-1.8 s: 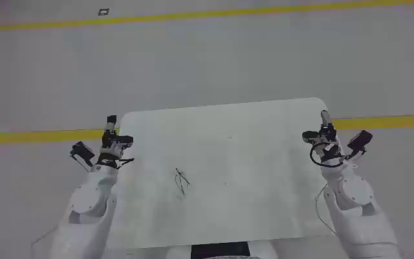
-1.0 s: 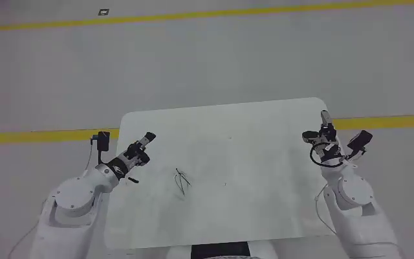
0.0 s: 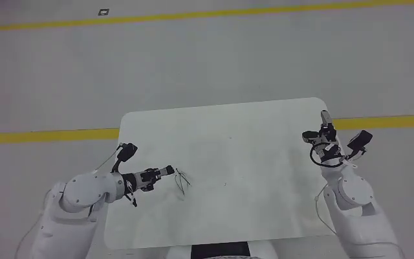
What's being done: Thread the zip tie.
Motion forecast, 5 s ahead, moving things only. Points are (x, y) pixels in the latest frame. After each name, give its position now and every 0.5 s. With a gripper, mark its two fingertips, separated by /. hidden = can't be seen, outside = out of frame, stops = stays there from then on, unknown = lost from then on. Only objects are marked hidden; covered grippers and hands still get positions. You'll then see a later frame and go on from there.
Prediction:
robot's left gripper: (149, 182)/(172, 169) (151, 181)/(181, 176) (150, 185)/(182, 182) (157, 179)/(191, 185) (157, 173)/(191, 182) (159, 176)/(194, 185) (158, 176)/(193, 186) (157, 180)/(191, 185) (156, 180)/(191, 185) (160, 180)/(191, 184) (174, 182)/(182, 183)

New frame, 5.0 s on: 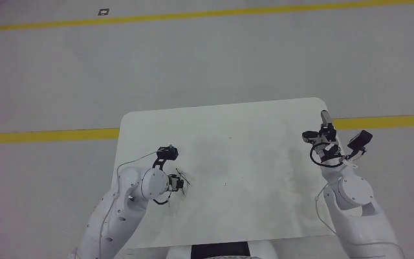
robot's left gripper: (174, 182)/(182, 183) (176, 183)/(183, 183) (177, 183)/(186, 183) (177, 183)/(186, 184) (178, 181)/(185, 181) (179, 181)/(185, 181) (178, 182)/(185, 181) (181, 180)/(181, 180) (179, 182)/(179, 182) (177, 181)/(177, 181) (172, 180)/(173, 180)

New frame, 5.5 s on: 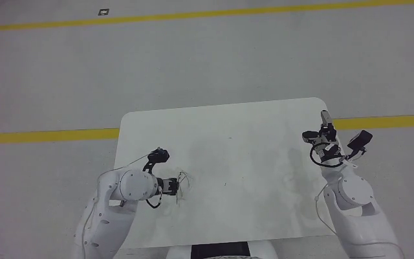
black zip tie: (177, 188) (175, 190) (175, 191) (175, 190) (164, 176) (162, 170) (162, 170) (162, 168) (163, 155) (163, 142) (166, 130)
robot's left gripper: (177, 186)/(177, 186) (175, 187)/(175, 187) (176, 187)/(176, 187) (175, 185)/(175, 185) (164, 172)/(164, 172) (163, 166)/(163, 166) (163, 166)/(163, 166) (163, 166)/(163, 166) (159, 146)/(160, 146) (163, 131)/(164, 132) (167, 126)/(168, 127)

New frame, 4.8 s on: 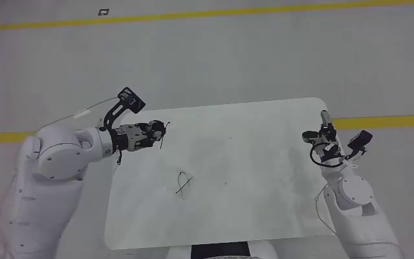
black zip tie: (164, 135) (169, 125) (173, 121) (175, 122) (180, 124) (187, 125) (191, 126) stops
robot's left gripper: (165, 130)/(165, 131) (171, 120)/(172, 121) (173, 117)/(173, 117) (176, 118)/(177, 118) (180, 121)/(180, 121) (190, 120)/(191, 120) (193, 123)/(193, 123) stops
robot's right gripper: (326, 110)/(307, 133) (308, 95)/(290, 121) (296, 89)/(280, 118) (270, 95)/(261, 125) (257, 100)/(248, 131) (230, 99)/(228, 133) (225, 102)/(225, 136) (213, 100)/(218, 133) (208, 105)/(214, 139) (203, 116)/(204, 122) (202, 113)/(205, 126)

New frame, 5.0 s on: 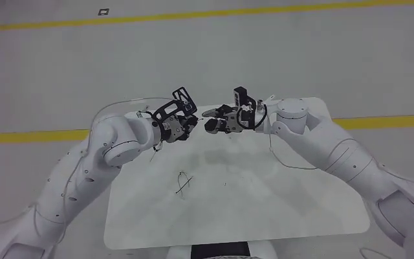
black zip tie: (192, 126) (192, 126) (192, 126) (192, 126) (192, 126) (197, 123) (203, 119) (207, 117) (201, 122) (196, 127) (190, 131)
robot's left gripper: (194, 122)/(195, 123) (194, 122)/(195, 123) (194, 122)/(195, 123) (194, 122)/(195, 123) (194, 122)/(195, 123) (187, 113)/(200, 133) (180, 107)/(202, 141) (170, 114)/(188, 130) (173, 124)/(178, 124) (175, 133)/(162, 120) (178, 139)/(163, 124)
robot's right gripper: (202, 113)/(205, 126) (201, 115)/(204, 125) (200, 116)/(202, 124) (200, 117)/(201, 121) (201, 118)/(201, 119) (205, 115)/(205, 116) (209, 114)/(210, 114) (216, 116)/(216, 116) (213, 124)/(213, 124) (208, 126)/(208, 127) (197, 130)/(197, 130)

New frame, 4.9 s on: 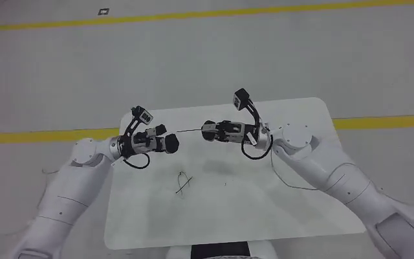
black zip tie: (192, 130) (184, 134) (177, 137) (175, 137) (179, 139) (181, 140) (180, 140) stops
robot's left gripper: (178, 143)/(162, 128) (180, 140)/(165, 124) (182, 141)/(168, 126) (184, 143)/(172, 128) (185, 144)/(173, 130) (187, 142)/(183, 136) (186, 142)/(182, 137) (184, 142)/(184, 141) (181, 141)/(181, 140) stops
robot's right gripper: (201, 129)/(201, 129) (192, 132)/(192, 132) (186, 135)/(186, 135) (184, 135)/(184, 136) (188, 135)/(188, 136) (189, 138)/(189, 138) (190, 138)/(190, 138) (188, 141)/(189, 141) (188, 139)/(190, 141) (187, 136)/(193, 143) (186, 136)/(189, 140)

